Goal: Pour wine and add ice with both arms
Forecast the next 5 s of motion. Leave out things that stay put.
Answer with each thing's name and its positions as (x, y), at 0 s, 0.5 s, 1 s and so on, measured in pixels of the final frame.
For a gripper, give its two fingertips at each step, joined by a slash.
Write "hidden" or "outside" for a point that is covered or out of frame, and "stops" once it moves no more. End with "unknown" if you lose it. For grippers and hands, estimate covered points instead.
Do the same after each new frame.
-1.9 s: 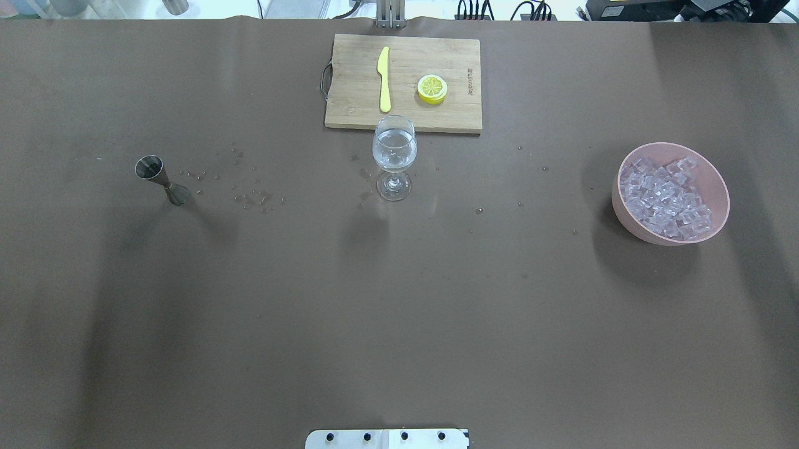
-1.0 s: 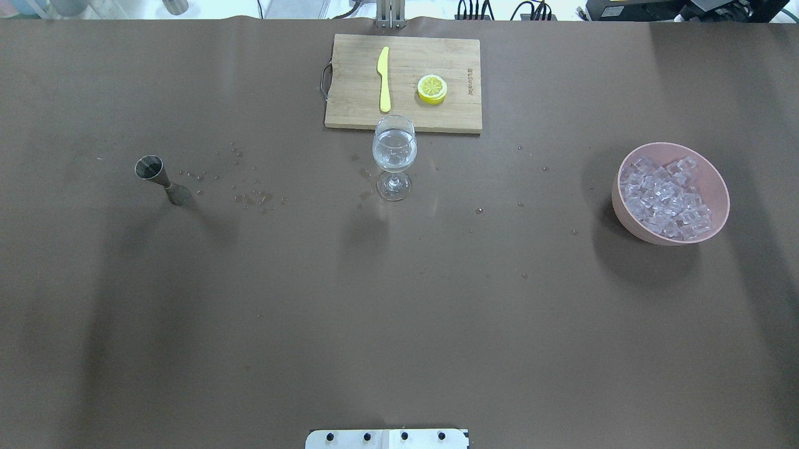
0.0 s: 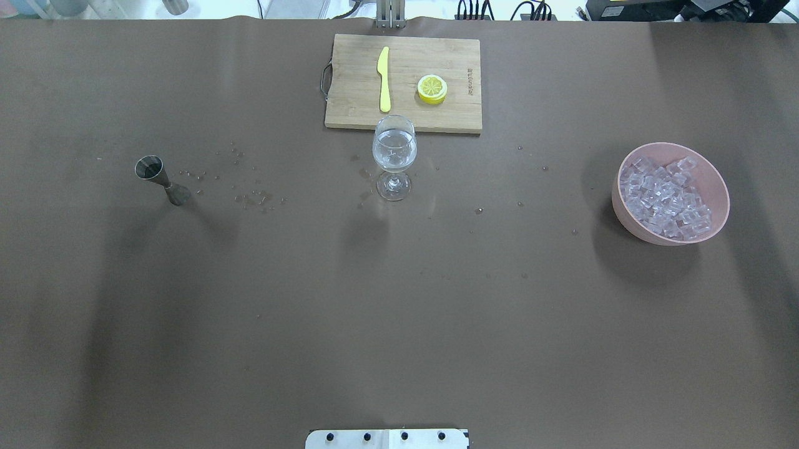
robot's left gripper: outside outside outside outside (50, 185)/(107, 162) (139, 218)/(193, 195) (140, 215)/(188, 190) (142, 226)/(188, 200) (146, 226)/(190, 200) (140, 214)/(183, 188) (138, 200)/(180, 174)

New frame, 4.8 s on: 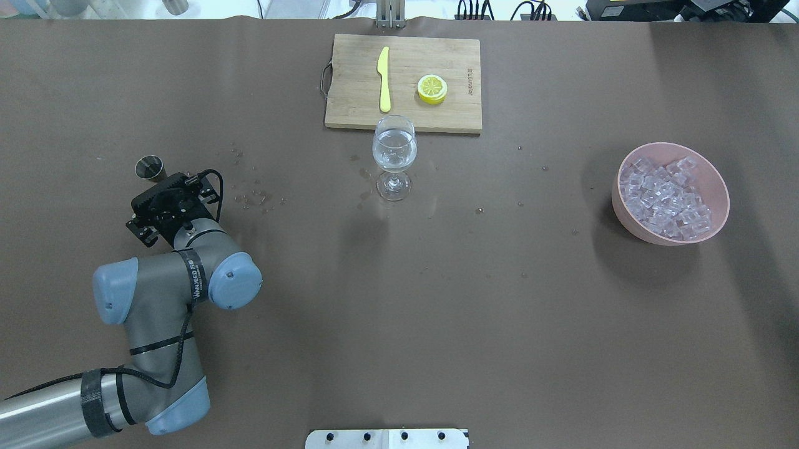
steel jigger: (164, 181) (163, 180) (162, 179) (161, 178) (158, 149) (183, 112) (225, 72) (270, 48) (326, 90) (346, 136) (362, 143)
robot's left gripper: (139, 204)/(181, 178) (138, 197)/(179, 172) (140, 191)/(176, 169) (150, 176)/(161, 169) (151, 142)/(162, 135) (161, 66)/(173, 61) (203, 32)/(218, 29) (274, 29)/(289, 31) (331, 89)/(344, 94) (346, 137)/(358, 143) (362, 138)/(374, 146)

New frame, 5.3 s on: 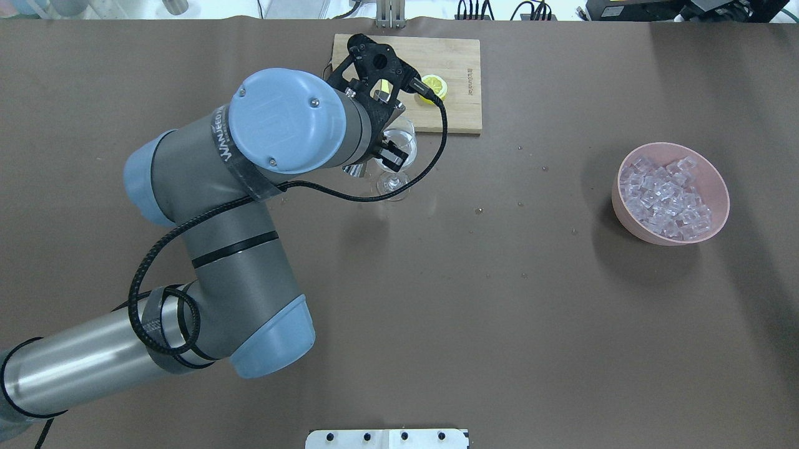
steel jigger: (370, 138) (364, 128) (362, 122) hidden hidden hidden (347, 105) hidden (243, 75) (205, 73) (174, 98)
robot's left gripper: (369, 134)/(381, 142) (358, 127)/(370, 137) (351, 119)/(362, 129) (340, 118)/(350, 129) (339, 116)/(348, 128) (332, 114)/(341, 127) (332, 100)/(340, 114) (313, 90)/(321, 104) (246, 72)/(256, 84) (206, 73)/(218, 83) (176, 101)/(188, 105)

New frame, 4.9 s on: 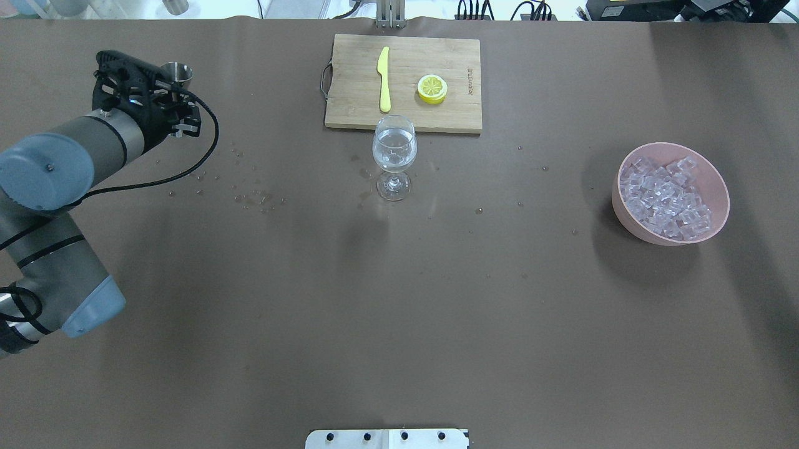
steel jigger: (178, 95) (156, 112) (135, 119) (136, 132) (145, 143) (147, 147) (149, 151) (154, 157) (159, 161) stops
robot's left gripper: (182, 95)/(195, 100) (154, 118)/(165, 121) (135, 115)/(146, 116) (148, 128)/(158, 129) (155, 139)/(166, 139) (153, 141)/(164, 141) (159, 149)/(170, 149) (161, 148)/(172, 149) (158, 147)/(177, 149) (144, 149)/(187, 154) (135, 150)/(179, 156)

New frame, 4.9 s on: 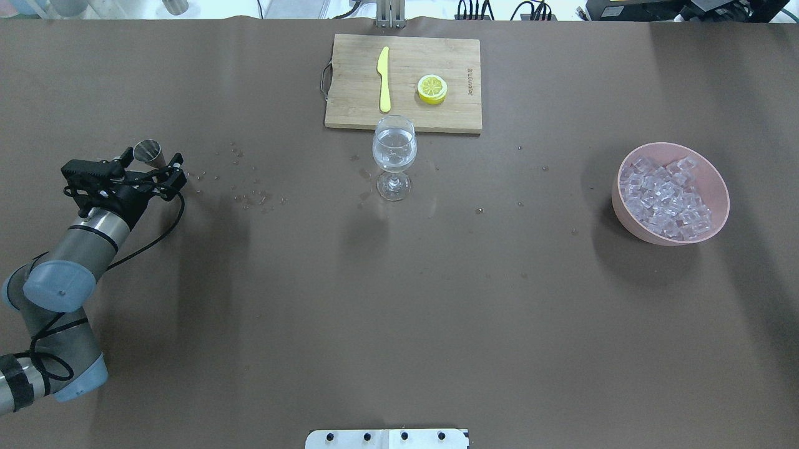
robot's left gripper: (137, 150)/(181, 156) (130, 151)/(175, 157) (120, 154)/(165, 160) (129, 163)/(174, 169) (107, 177)/(153, 185) (107, 181)/(158, 188) (106, 172)/(163, 183) (56, 106)/(117, 129) outside/(49, 81) outside/(11, 74) outside/(7, 64)
robot's right gripper: outside outside outside outside outside outside outside (730, 121)/(782, 121) (659, 149)/(710, 141) (651, 171)/(699, 158) (656, 177)/(699, 161)

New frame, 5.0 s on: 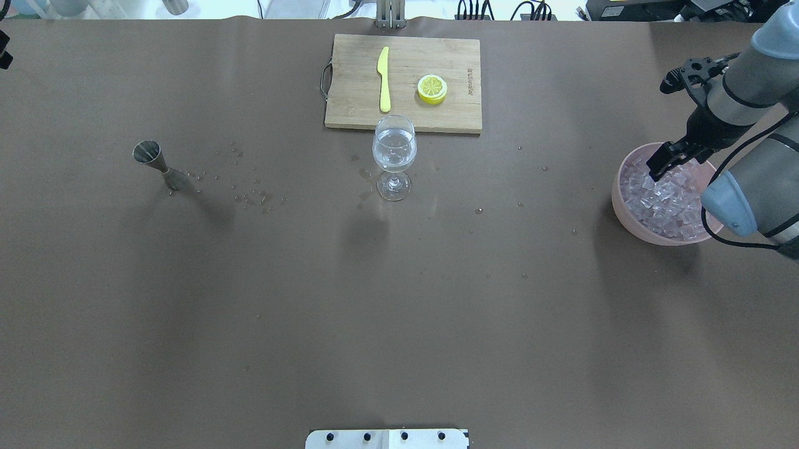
clear ice cube: (662, 200) (662, 200) (662, 200) (662, 200) (662, 200) (659, 191) (651, 162) (587, 116) (494, 95) (435, 100) (408, 114)
robot's left gripper: outside/(6, 64) outside/(5, 63) outside/(3, 62) outside outside outside outside outside outside stops
robot's right gripper: (656, 177)/(699, 161) (654, 182)/(695, 166) (647, 192)/(683, 177) (651, 195)/(677, 185) (659, 199)/(681, 190) (662, 195)/(672, 191) (658, 165)/(668, 161) (599, 114)/(611, 113) (494, 87)/(506, 90) (405, 94)/(417, 98) (384, 109)/(396, 113)

